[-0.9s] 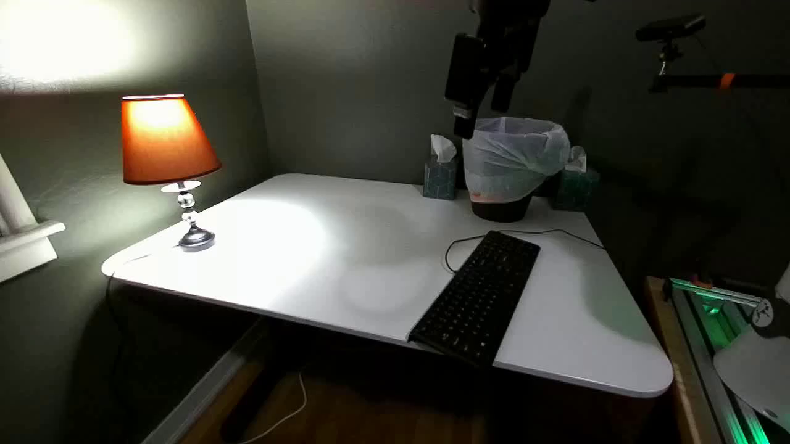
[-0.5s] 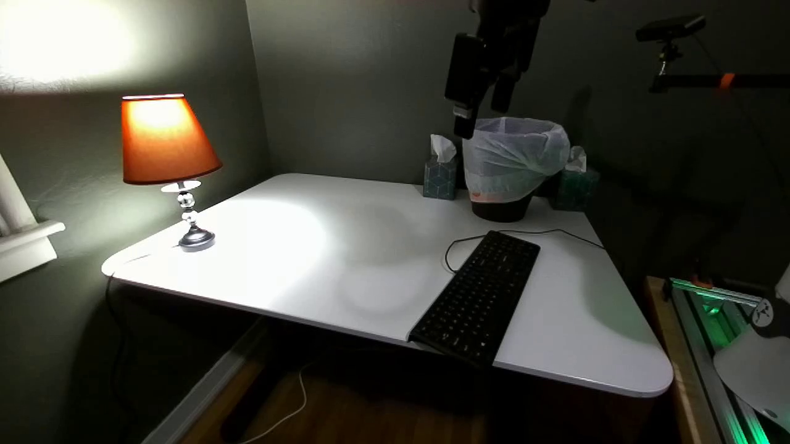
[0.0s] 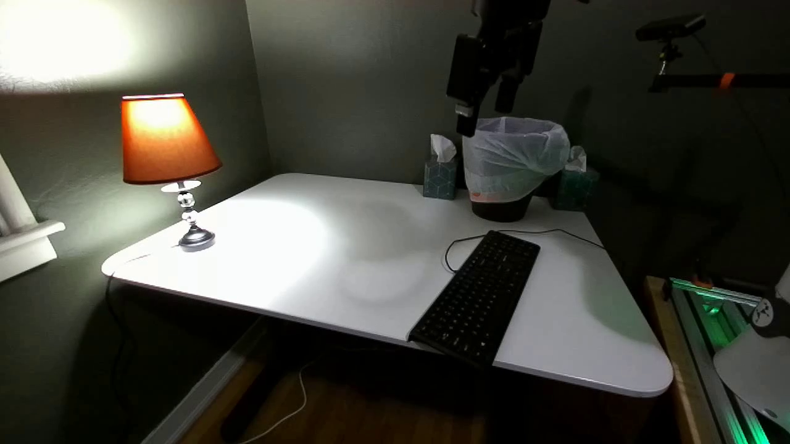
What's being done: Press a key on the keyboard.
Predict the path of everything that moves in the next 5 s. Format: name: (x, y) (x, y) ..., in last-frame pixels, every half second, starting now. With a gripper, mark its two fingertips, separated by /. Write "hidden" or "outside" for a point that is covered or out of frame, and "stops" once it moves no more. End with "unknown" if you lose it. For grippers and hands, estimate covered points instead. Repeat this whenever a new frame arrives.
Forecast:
gripper: (500, 112)/(466, 134) (515, 147)/(476, 152) (528, 167)/(488, 158) (529, 166)/(489, 154) (534, 177)/(494, 162) (534, 192)/(500, 178) (526, 207)/(514, 203) (525, 217)/(524, 217) (524, 224)/(524, 224) (521, 230)/(521, 230) (519, 235)/(519, 235)

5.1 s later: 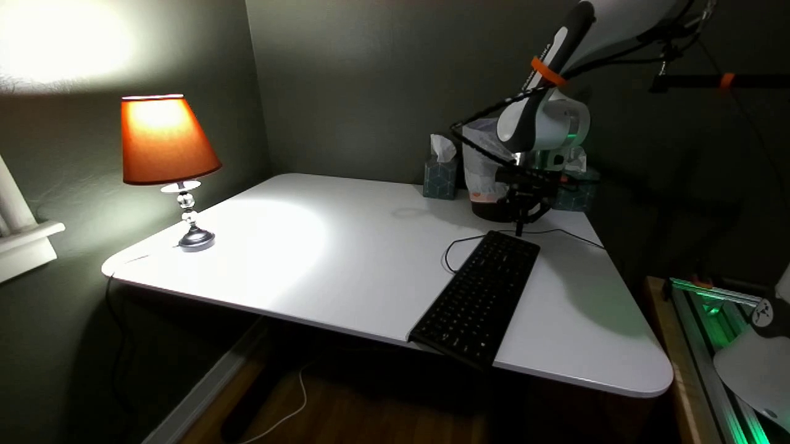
gripper: (519, 235)/(519, 235) (516, 235)/(516, 235) (514, 237)/(514, 237) (512, 239)/(512, 239) (511, 239)/(511, 239) (511, 238)/(511, 238) (507, 234)/(505, 234) (517, 224)/(493, 222) (525, 208)/(489, 208) (526, 191)/(488, 196) (519, 183)/(478, 190)

